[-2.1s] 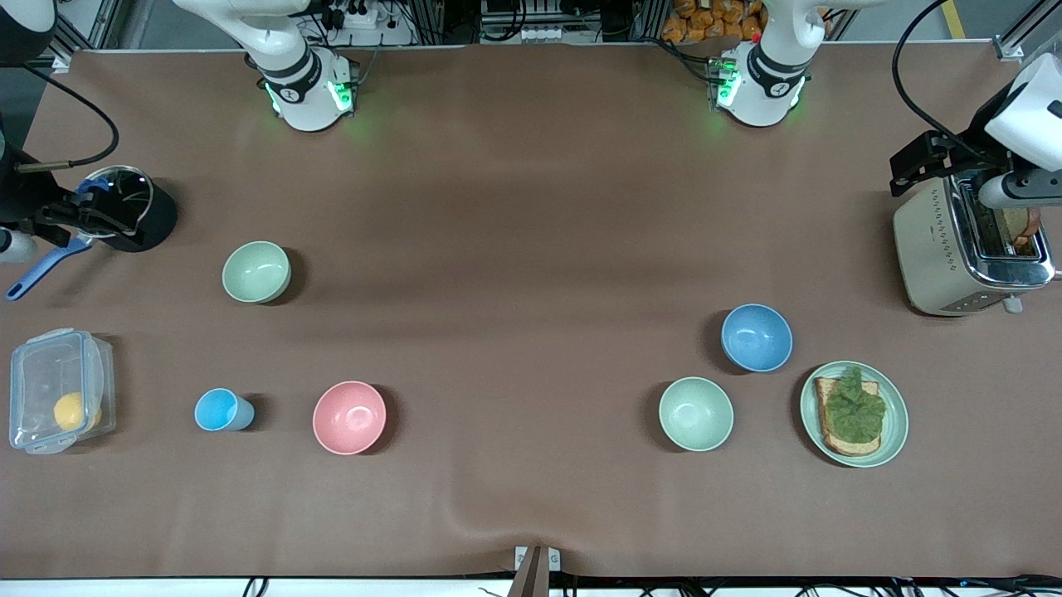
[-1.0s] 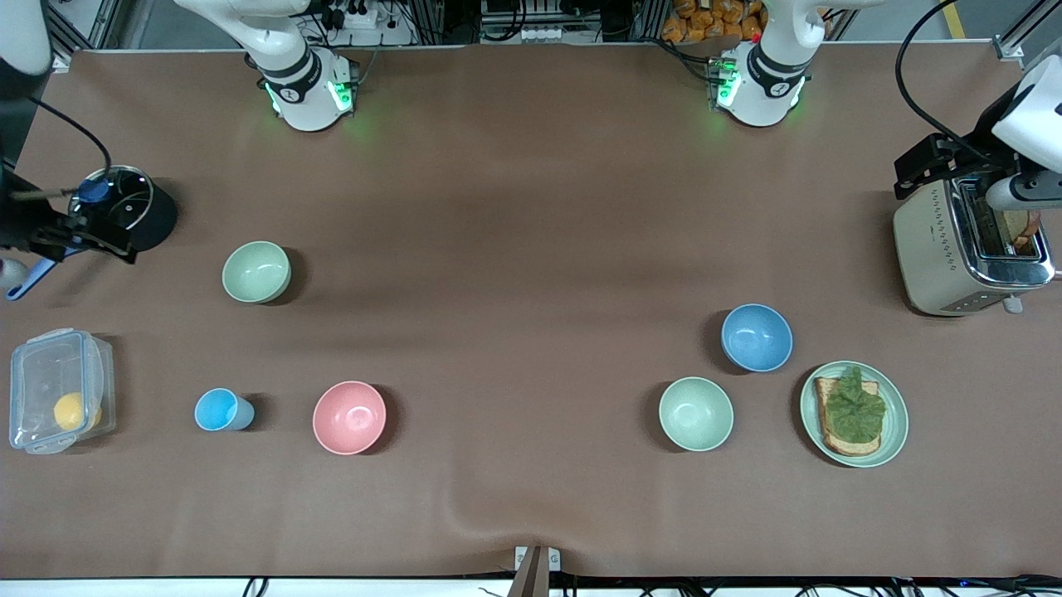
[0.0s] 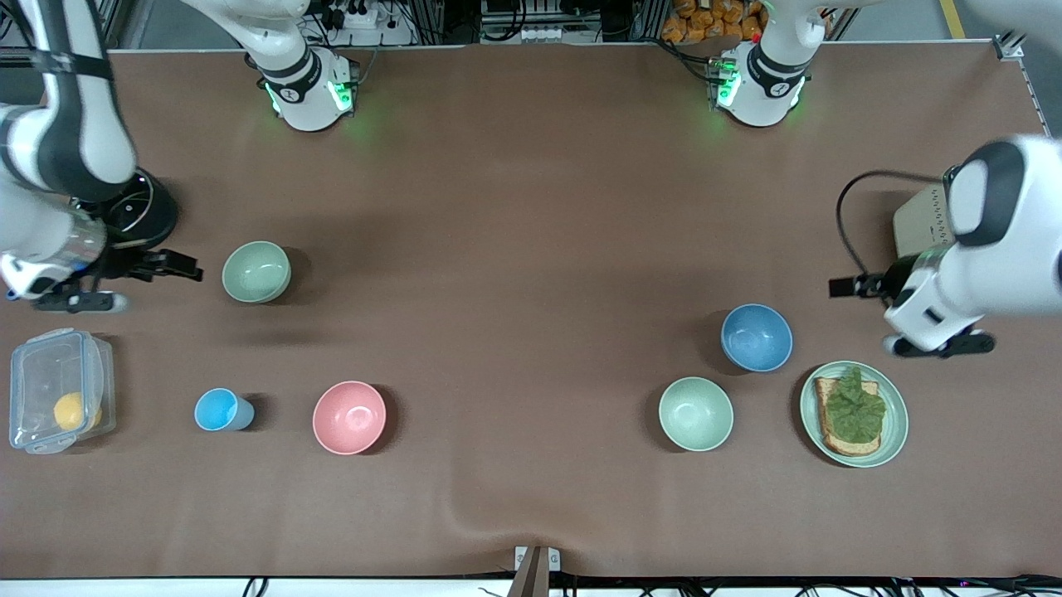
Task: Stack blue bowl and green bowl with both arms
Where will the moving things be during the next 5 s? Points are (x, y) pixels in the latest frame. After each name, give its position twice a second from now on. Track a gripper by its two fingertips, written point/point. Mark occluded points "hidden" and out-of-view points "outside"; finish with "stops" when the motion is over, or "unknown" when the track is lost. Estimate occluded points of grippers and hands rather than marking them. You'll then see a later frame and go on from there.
green bowl: (256, 272) (256, 272) (256, 272) (256, 272) (271, 276) (304, 279) (409, 273) (485, 276) (518, 277) stops
blue bowl: (757, 337) (757, 337) (757, 337) (757, 337) (757, 336) (756, 335) (753, 337) (749, 334) (731, 308) (702, 295) (659, 282)
robot's left gripper: (833, 290)/(888, 286) (810, 328)/(858, 323) (788, 333)/(833, 329) (776, 334)/(819, 330) (756, 331)/(796, 327) (769, 330)/(778, 330) (778, 334)/(783, 334) (774, 331)/(777, 331) (754, 299)/(757, 298) (721, 285)/(724, 284) (686, 274)/(689, 273)
robot's right gripper: (153, 277)/(199, 276) (174, 275)/(217, 272) (188, 286)/(227, 283) (216, 288)/(235, 287) (236, 284)/(238, 284) (268, 278)/(270, 278) (381, 259)/(383, 260) (460, 263)/(462, 264) (492, 264)/(494, 265) (479, 266)/(497, 278) (442, 263)/(472, 293)

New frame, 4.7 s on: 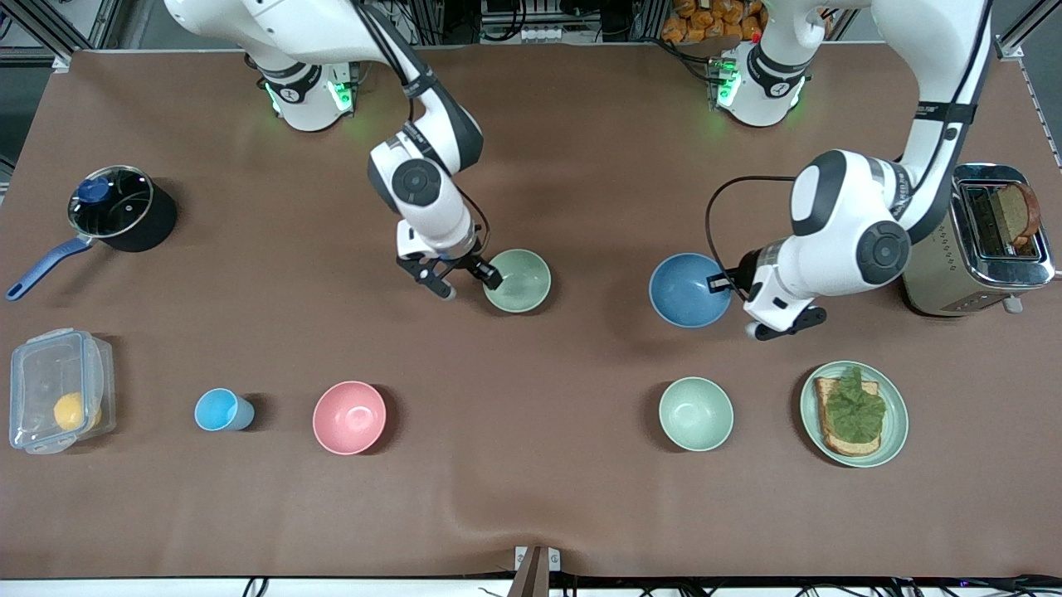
blue bowl: (689, 290) (632, 275) (570, 274) (547, 276) (526, 279) (518, 279) stops
robot's left gripper: (711, 282)/(714, 281) (654, 265)/(657, 264) (591, 265)/(594, 264) (564, 265)/(566, 264) (549, 270)/(552, 270) (541, 270)/(543, 269) (538, 269)/(542, 267) (520, 272)/(547, 265) (548, 288)/(592, 276) (664, 331)/(711, 312) (764, 322)/(818, 307)
robot's right gripper: (462, 264)/(490, 286) (442, 262)/(467, 297) (463, 271)/(478, 309) (467, 277)/(479, 317) (467, 276)/(480, 316) (467, 276)/(479, 315) (467, 276)/(479, 315) (467, 276)/(479, 315) (455, 272)/(471, 310) (393, 262)/(417, 298) (312, 251)/(347, 282)

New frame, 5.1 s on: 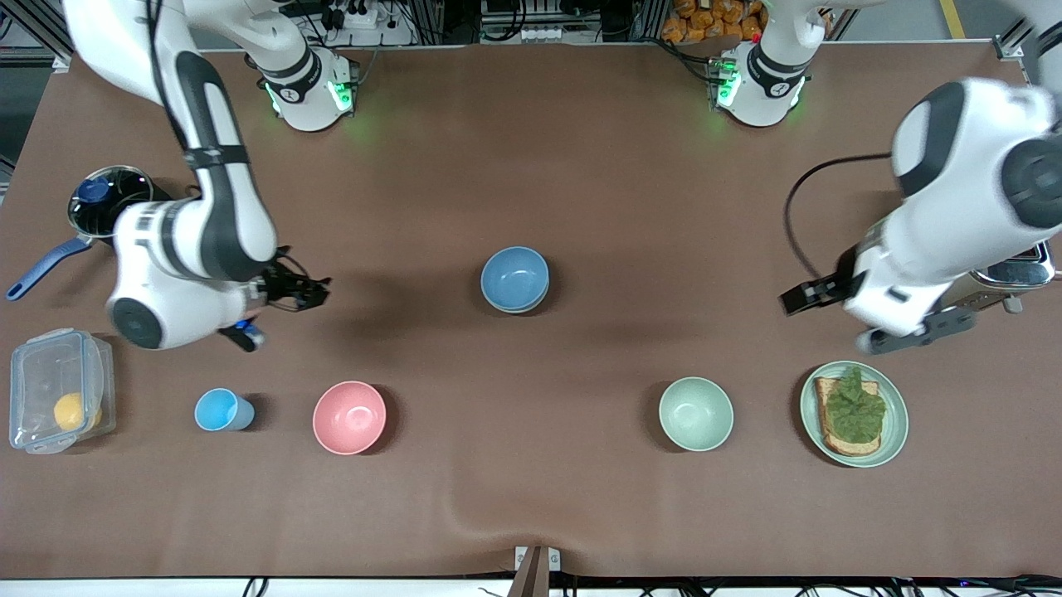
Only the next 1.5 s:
robot's left gripper: (787, 311)/(842, 295) (832, 258)/(894, 246) (869, 218)/(936, 215) (888, 196)/(959, 195)
robot's right gripper: (291, 251)/(329, 280) (169, 265)/(210, 284) (96, 277)/(147, 283) (79, 251)/(141, 247)

